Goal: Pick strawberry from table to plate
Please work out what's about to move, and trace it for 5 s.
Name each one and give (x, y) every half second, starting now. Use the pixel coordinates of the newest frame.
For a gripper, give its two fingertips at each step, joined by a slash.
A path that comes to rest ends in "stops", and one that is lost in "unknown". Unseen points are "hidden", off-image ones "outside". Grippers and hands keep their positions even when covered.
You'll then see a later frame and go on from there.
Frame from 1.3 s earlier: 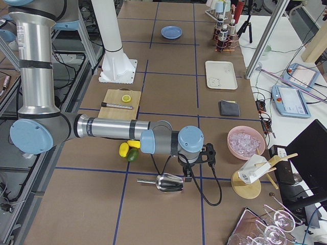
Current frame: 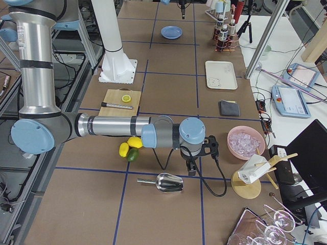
blue plate: (172, 32) (172, 32) (172, 32) (172, 32) (172, 32) (172, 32) (172, 31) (176, 34) (183, 41) (190, 48) (179, 61)
robot's left gripper: (182, 17)/(182, 20) (175, 22)/(176, 25) (175, 24)/(175, 28) (174, 25)/(174, 28) (173, 27)/(173, 30) (173, 28)/(173, 30) (172, 28)/(172, 28) (176, 23)/(176, 23) (185, 26)/(185, 26) (185, 44)/(185, 45) (174, 60)/(174, 60)
robot's right gripper: (187, 152)/(190, 170) (186, 148)/(188, 167) (187, 147)/(189, 166) (188, 146)/(190, 165) (189, 146)/(190, 165) (189, 146)/(190, 165) (189, 146)/(191, 164) (190, 146)/(192, 164) (192, 137)/(193, 154) (190, 120)/(190, 134) (184, 121)/(184, 134)

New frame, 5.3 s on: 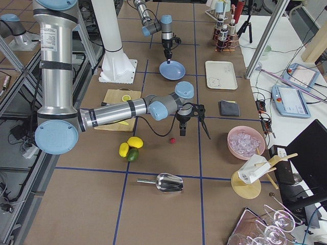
red strawberry: (173, 140) (173, 140) (173, 140) (173, 140) (173, 140) (174, 133) (177, 119) (177, 96) (175, 74) (171, 70) (171, 71)
robot's left gripper: (168, 64)/(168, 64) (168, 61)/(170, 62) (174, 49)/(177, 51) (175, 47)/(178, 49) (176, 46)/(179, 48) (177, 45)/(180, 47) (186, 33)/(190, 36) (191, 22)/(192, 27) (193, 12)/(191, 18) (194, 4)/(191, 11) (193, 4)/(190, 10)
robot's right gripper: (183, 121)/(182, 135) (181, 124)/(181, 137) (179, 128)/(179, 141) (174, 131)/(175, 144) (173, 133)/(174, 144) (173, 137)/(174, 142) (177, 119)/(178, 124) (182, 88)/(183, 92) (177, 72)/(177, 75) (173, 69)/(173, 72) (172, 69)/(172, 72)

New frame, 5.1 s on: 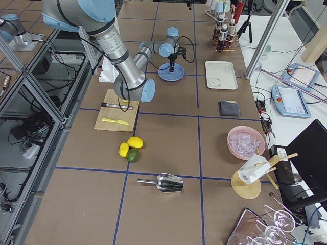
robot's left gripper: (193, 4)/(190, 10) (193, 4)/(190, 10) (193, 4)/(190, 10) outside/(190, 6) outside/(188, 2) outside stops
robot's right gripper: (172, 69)/(172, 72) (172, 68)/(172, 73) (176, 62)/(176, 70) (180, 69)/(181, 79) (184, 101)/(189, 113) (179, 137)/(183, 153) (179, 155)/(182, 174) (179, 159)/(181, 178) stops

